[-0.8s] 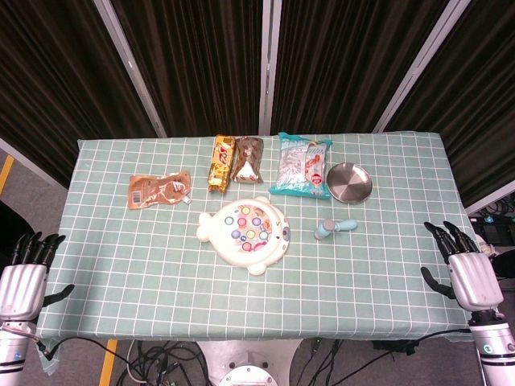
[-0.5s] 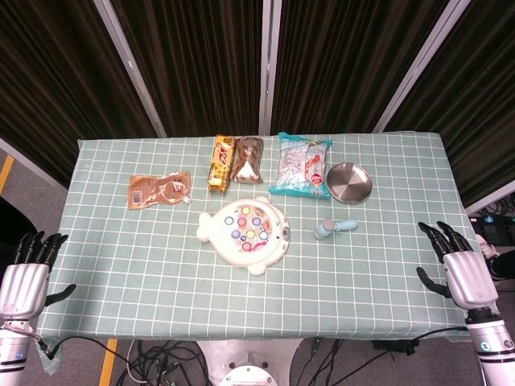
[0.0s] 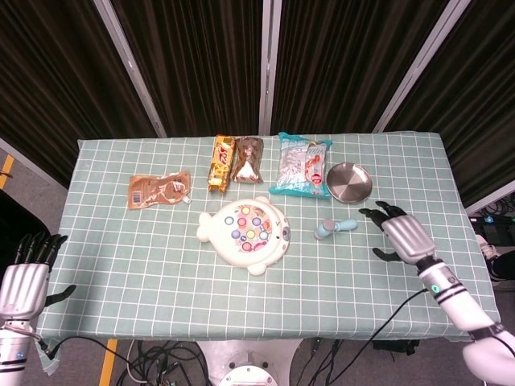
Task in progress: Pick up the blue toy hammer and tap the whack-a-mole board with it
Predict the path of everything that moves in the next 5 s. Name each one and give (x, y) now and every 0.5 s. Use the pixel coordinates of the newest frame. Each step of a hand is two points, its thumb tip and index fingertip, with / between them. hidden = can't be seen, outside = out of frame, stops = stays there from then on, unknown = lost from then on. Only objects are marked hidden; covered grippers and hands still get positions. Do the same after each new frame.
blue toy hammer: (334, 228) (334, 228) (334, 228) (334, 228) (334, 226) (331, 221) (297, 224) (273, 227) (268, 220) (264, 213) (253, 214)
left robot hand: (76, 285)/(68, 236) (74, 285)/(65, 236) (74, 285)/(65, 236) (73, 286)/(65, 237) (72, 287)/(64, 237) (71, 287)/(63, 237) (70, 287)/(61, 237) (68, 287)/(58, 237) (66, 289)/(56, 239) stops
right robot hand: (373, 249)/(359, 211) (345, 237)/(335, 215) (333, 232)/(328, 219) (333, 232)/(329, 221) (332, 230)/(330, 220) (329, 225)/(328, 215) (297, 228)/(295, 218) (274, 230)/(271, 221) (270, 224)/(265, 215) (266, 217)/(262, 208) (256, 217)/(251, 209)

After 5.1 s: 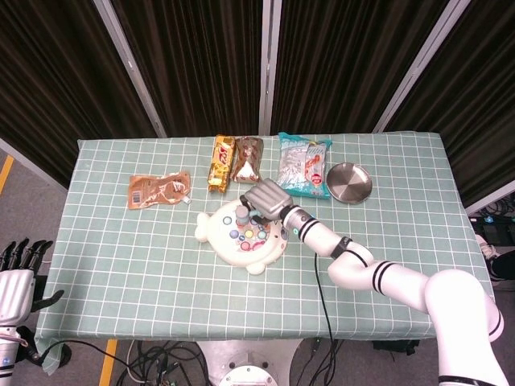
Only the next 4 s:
blue toy hammer: (251, 214) (242, 220) (240, 225) (286, 211) (319, 221) (316, 226) (317, 226) stops
right robot hand: (253, 217)/(249, 209) (244, 223)/(240, 215) (242, 228)/(237, 219) (286, 216)/(283, 206) (316, 225)/(316, 216) (314, 230)/(312, 220) (316, 232)/(312, 220) (318, 233)/(310, 221) (318, 233)/(308, 217)

